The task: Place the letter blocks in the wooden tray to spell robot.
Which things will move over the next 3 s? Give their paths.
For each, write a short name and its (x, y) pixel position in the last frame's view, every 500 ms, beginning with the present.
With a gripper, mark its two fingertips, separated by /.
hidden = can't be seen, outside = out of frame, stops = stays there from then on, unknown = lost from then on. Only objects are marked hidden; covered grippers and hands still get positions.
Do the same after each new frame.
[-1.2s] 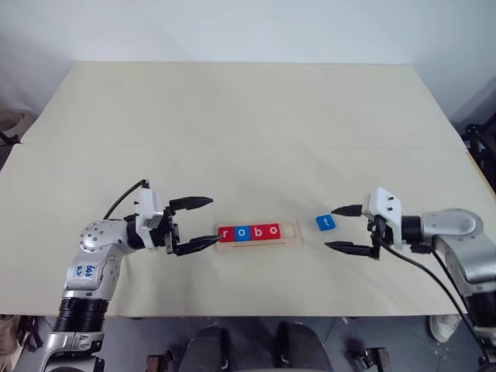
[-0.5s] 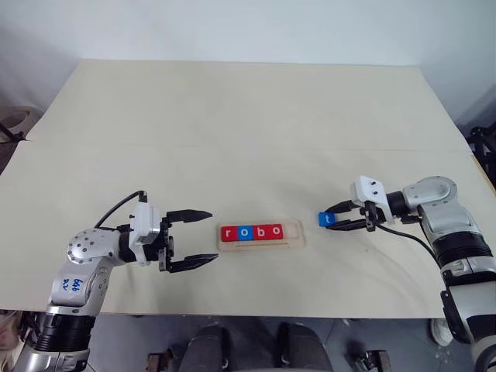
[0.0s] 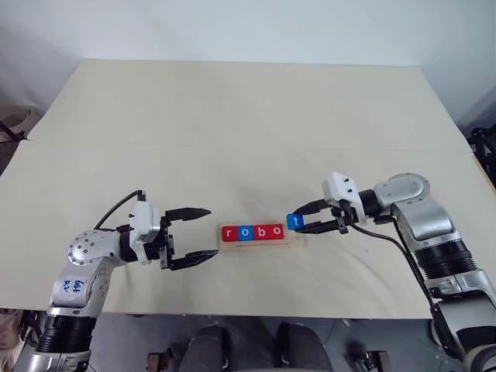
blue letter t block: (295, 222) (288, 228) stops
right gripper: (292, 213)/(295, 231) (285, 219)/(288, 236) (287, 219)/(290, 242) (290, 221)/(292, 239) (290, 234)/(291, 236) (291, 232)/(292, 234) (281, 226)/(282, 229)

